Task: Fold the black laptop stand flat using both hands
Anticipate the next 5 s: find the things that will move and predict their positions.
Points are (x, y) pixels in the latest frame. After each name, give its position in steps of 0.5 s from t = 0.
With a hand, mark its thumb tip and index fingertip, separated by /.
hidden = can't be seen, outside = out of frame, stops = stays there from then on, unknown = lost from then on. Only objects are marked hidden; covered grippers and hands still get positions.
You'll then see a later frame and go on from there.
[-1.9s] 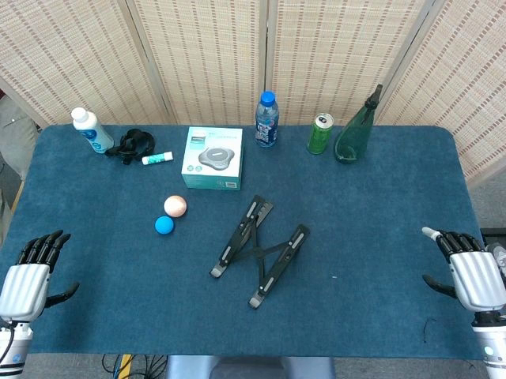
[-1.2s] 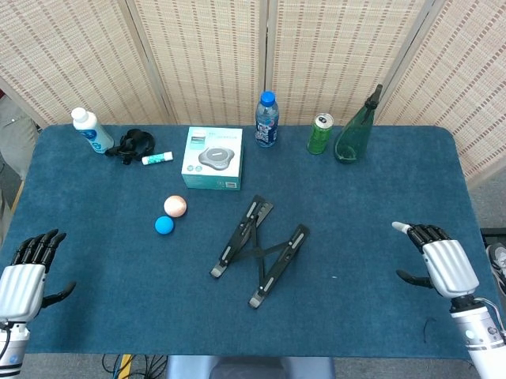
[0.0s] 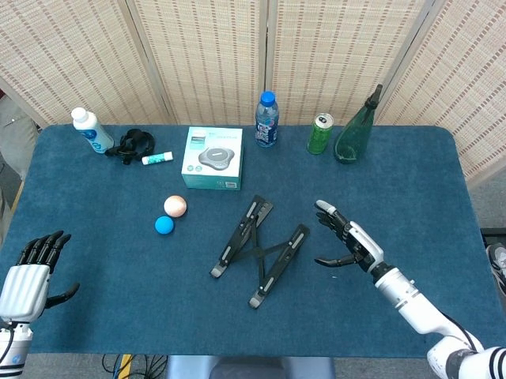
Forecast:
black folding laptop stand: (259, 250) (259, 250) (251, 254) (247, 261) stops
left robot hand: (79, 284)/(70, 235) (81, 285)/(74, 236) (80, 287)/(74, 238) (80, 288)/(73, 240) (80, 289)/(73, 241) (84, 289)/(78, 240) (83, 289)/(78, 241) (83, 290)/(77, 241) (82, 290)/(76, 242) (81, 291)/(75, 242) (85, 288)/(81, 240)
right robot hand: (315, 260)/(316, 202) (296, 257)/(296, 206) (285, 280)/(275, 218) (265, 316)/(240, 245) (263, 334)/(234, 259) (275, 324)/(254, 251) (274, 325)/(256, 258) (272, 327)/(255, 265) (268, 330)/(252, 271) (265, 333)/(249, 276) (274, 326)/(257, 265)

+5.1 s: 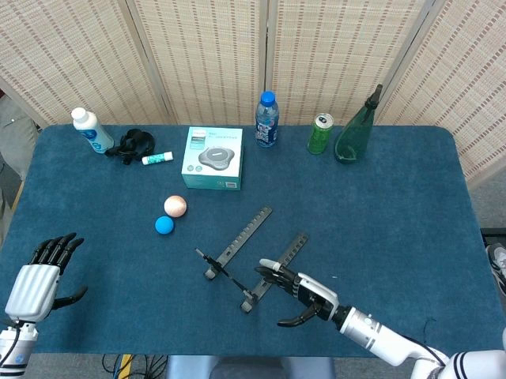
left robot hand: (87, 287)/(83, 239) (115, 276)/(120, 231) (154, 265)/(164, 231) (182, 267)/(193, 240) (198, 276)/(212, 249) (201, 282)/(215, 257) (200, 284)/(214, 260) (193, 273)/(205, 247) (165, 253)/(173, 222) (146, 245)/(151, 213) (138, 245)/(143, 212)
right robot hand: (277, 323)/(260, 261) (304, 294)/(289, 217) (311, 284)/(301, 206) (313, 282)/(304, 207) (318, 280)/(311, 206) (319, 280)/(313, 206) (319, 281)/(312, 207) (318, 286)/(308, 210) (304, 306)/(283, 237) (276, 311)/(253, 248) (257, 296)/(240, 239)

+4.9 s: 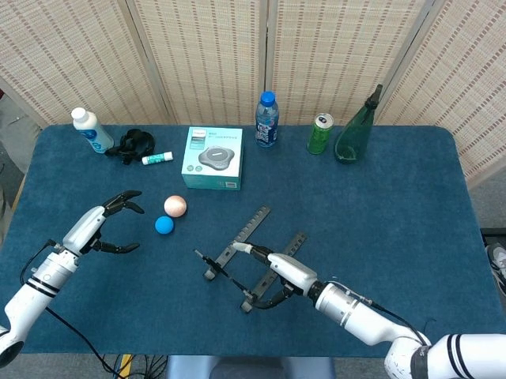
black folding laptop stand: (247, 263) (254, 256) (256, 256) (256, 256) (256, 256) (256, 256) (256, 256) (255, 254) (251, 249) stops
left robot hand: (139, 245)/(144, 212) (134, 244)/(139, 212) (139, 245)/(147, 215) (152, 258)/(165, 232) (170, 256)/(188, 228) (167, 252)/(185, 218) (158, 252)/(175, 216) (154, 254)/(176, 220) (153, 253)/(171, 222) (166, 246)/(188, 214) (190, 245)/(216, 210)
right robot hand: (252, 303)/(233, 245) (277, 267)/(266, 217) (308, 264)/(294, 210) (328, 257)/(302, 205) (324, 259)/(293, 212) (315, 259)/(281, 219) (305, 252)/(272, 219) (295, 242)/(264, 209) (288, 231)/(258, 197) (292, 229)/(258, 192) (286, 247)/(249, 216)

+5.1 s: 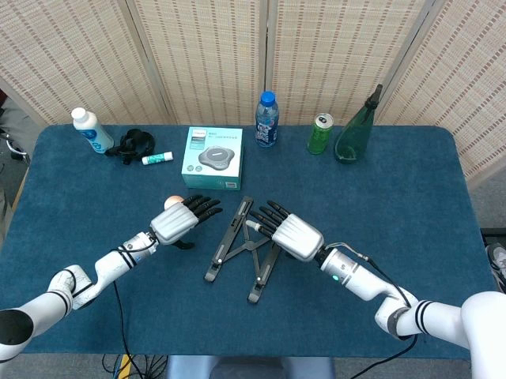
left robot hand: (195, 246)/(222, 210) (210, 249)/(236, 213) (213, 248)/(235, 210) (216, 249)/(236, 209) (217, 250)/(236, 210) (218, 252)/(237, 211) (220, 253)/(238, 212) (221, 253)/(239, 213) (219, 253)/(238, 213) (201, 243)/(220, 200) (180, 233)/(194, 187)
right robot hand: (285, 251)/(247, 222) (278, 260)/(242, 236) (276, 264)/(241, 243) (274, 263)/(239, 244) (274, 262)/(236, 245) (273, 261)/(234, 244) (269, 259)/(229, 239) (265, 256)/(223, 237) (265, 257)/(222, 236) (268, 265)/(223, 243) (269, 270)/(223, 250)

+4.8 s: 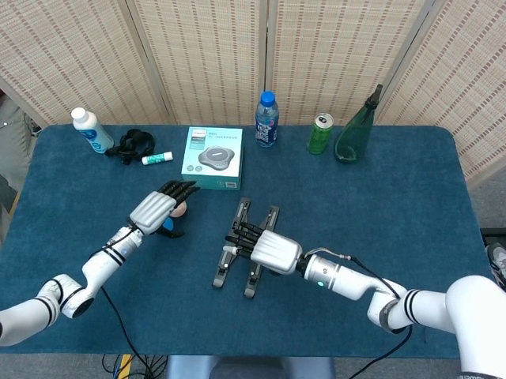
left robot hand: (183, 234)/(199, 188) (174, 231)/(186, 185) (167, 229)/(177, 183) (167, 229)/(176, 184) (165, 230)/(175, 184) (165, 230)/(175, 184) (165, 229)/(175, 183) (147, 228)/(153, 180) (104, 235)/(98, 184) (62, 250)/(44, 199) (60, 269)/(43, 217)
right robot hand: (270, 271)/(224, 248) (268, 269)/(221, 253) (266, 267)/(219, 256) (263, 263)/(217, 254) (260, 262)/(214, 251) (252, 260)/(215, 250) (255, 261)/(215, 247) (285, 250)/(243, 221) (355, 242)/(331, 197) (430, 253)/(429, 196) (456, 275)/(466, 218)

